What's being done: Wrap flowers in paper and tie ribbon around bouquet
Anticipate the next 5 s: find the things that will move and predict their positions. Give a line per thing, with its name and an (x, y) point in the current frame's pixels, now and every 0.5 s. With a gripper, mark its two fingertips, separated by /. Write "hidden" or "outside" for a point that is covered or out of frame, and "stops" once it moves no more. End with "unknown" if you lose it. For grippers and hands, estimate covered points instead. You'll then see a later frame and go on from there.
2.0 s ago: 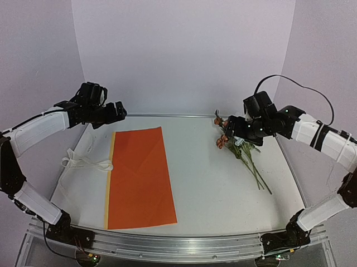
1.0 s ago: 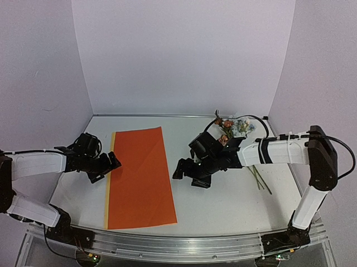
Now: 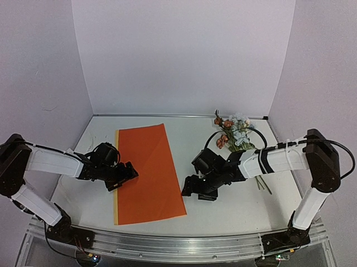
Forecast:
orange and yellow wrapping paper: (146, 174) (147, 174) (147, 174) (150, 172) (152, 171) (153, 171) (152, 171) (151, 170) (149, 168) (149, 165) (148, 162)
left gripper: (138, 175)/(122, 186) (136, 170)/(118, 181) (133, 181)/(116, 191) (134, 183)/(119, 192) (136, 182)/(122, 191) (137, 183)/(124, 191) (137, 183)/(124, 190) (136, 182)/(124, 191) (130, 178)/(120, 188) (129, 183)/(119, 194) (129, 186)/(119, 197)
right gripper: (182, 195)/(198, 199) (182, 202)/(198, 203) (181, 207)/(195, 206) (179, 209)/(192, 208) (177, 207)/(186, 206) (178, 204)/(189, 203) (181, 201)/(190, 201) (181, 199)/(185, 199) (179, 194)/(181, 196) (175, 186)/(176, 187) (171, 178)/(172, 180)

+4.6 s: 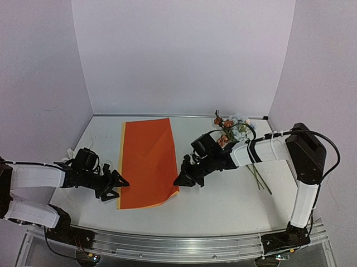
orange and yellow wrapping paper: (148, 164) (148, 161) (148, 158) (148, 157) (149, 156) (150, 157) (150, 158) (151, 160) (150, 162) (152, 163) (155, 164)
left gripper: (129, 185)/(119, 196) (129, 186)/(119, 198) (129, 187)/(118, 200) (128, 185)/(120, 199) (127, 182)/(123, 196) (124, 180)/(122, 194) (126, 179)/(123, 191) (128, 179)/(124, 187) (128, 185)/(125, 189) (136, 184)/(134, 187) (148, 178)/(146, 180)
right gripper: (173, 183)/(175, 185) (170, 177)/(171, 178) (167, 170)/(168, 172) (166, 168)/(167, 169) (166, 167)/(167, 169) (168, 170)/(170, 172) (170, 173)/(171, 175) (171, 175)/(172, 177) (171, 179)/(172, 180) (168, 174)/(172, 177) (164, 163)/(172, 169)

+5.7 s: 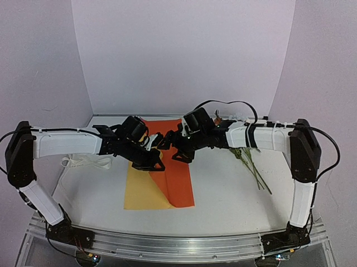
orange and yellow wrapping paper: (160, 166) (157, 172) (154, 176) (154, 177) (152, 180) (151, 183) (150, 182) (156, 180) (165, 180) (163, 179) (163, 176)
left gripper: (165, 168)/(163, 170) (150, 174)/(148, 177) (144, 181)/(143, 184) (146, 180)/(144, 183) (147, 181)/(145, 183) (148, 181)/(147, 184) (140, 169)/(135, 175) (138, 171)/(131, 178) (133, 176)/(126, 184) (124, 181)/(117, 189) (126, 176)/(118, 182)
right gripper: (157, 147)/(172, 158) (146, 147)/(158, 159) (142, 155)/(154, 166) (136, 162)/(145, 171) (139, 167)/(146, 172) (143, 171)/(146, 174) (149, 167)/(151, 169) (175, 169)/(177, 171) (211, 185)/(214, 186) (206, 182)/(209, 184) (215, 193)/(218, 195)

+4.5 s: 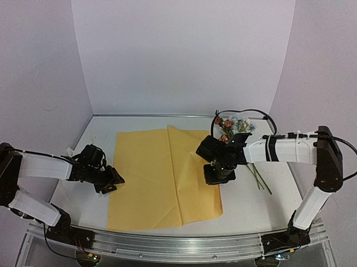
orange and yellow wrapping paper: (163, 179) (163, 176) (162, 172) (161, 169) (161, 169) (156, 168) (152, 168) (154, 175) (153, 179) (150, 179) (147, 180)
left gripper: (124, 181)/(117, 189) (126, 176)/(118, 182) (129, 156)/(120, 162) (142, 139)/(132, 145) (163, 157)/(154, 162) (158, 160)/(149, 164) (161, 151)/(151, 153) (170, 159)/(161, 160) (171, 165)/(163, 166) (166, 165)/(158, 166) (163, 164)/(155, 165)
right gripper: (206, 182)/(209, 184) (215, 193)/(218, 195) (214, 182)/(222, 185) (212, 162)/(226, 168) (207, 156)/(224, 164) (219, 149)/(233, 159) (221, 148)/(235, 157) (215, 144)/(230, 151) (210, 154)/(225, 160) (205, 174)/(221, 180) (200, 193)/(216, 199)

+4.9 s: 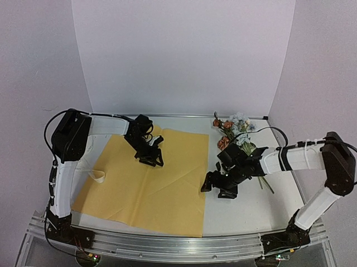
orange and yellow wrapping paper: (147, 180) (149, 179) (152, 177) (153, 176) (155, 173) (157, 176) (159, 177) (160, 176) (162, 173) stops
white ribbon: (81, 167) (82, 165) (83, 163) stops
bunch of artificial flowers: (240, 141) (240, 141) (240, 141) (240, 141) (240, 141) (240, 141) (244, 142) (253, 143) (256, 143) stops
left gripper: (163, 165)/(155, 166) (165, 162)/(156, 163) (168, 158)/(157, 160) (152, 145)/(142, 148) (161, 145)/(150, 145) (164, 150)/(158, 151) (167, 154)/(163, 155) (167, 152)/(163, 154) (166, 146)/(160, 149) (159, 145)/(151, 147) (152, 143)/(141, 145)
right gripper: (201, 191)/(218, 197) (194, 202)/(206, 208) (187, 214)/(194, 219) (181, 206)/(185, 209) (194, 159)/(205, 164) (203, 147)/(214, 152) (216, 139)/(227, 146) (233, 141)/(244, 148) (234, 139)/(245, 145) (224, 144)/(235, 150) (215, 149)/(225, 155)

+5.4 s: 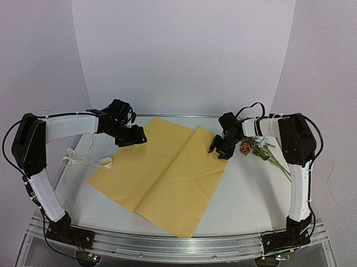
left gripper: (147, 141)/(134, 144) (131, 167)/(118, 173) (128, 156)/(116, 164) (127, 150)/(116, 156) (125, 150)/(113, 156) (123, 153)/(111, 159) (124, 148)/(110, 156) (129, 135)/(113, 145) (131, 130)/(116, 141) stops
right gripper: (209, 152)/(218, 158) (213, 157)/(221, 163) (215, 163)/(224, 169) (215, 165)/(224, 170) (217, 163)/(227, 168) (221, 161)/(232, 167) (220, 155)/(236, 162) (243, 143)/(257, 151) (254, 149)/(268, 160) (250, 156)/(264, 169) (244, 157)/(259, 171)

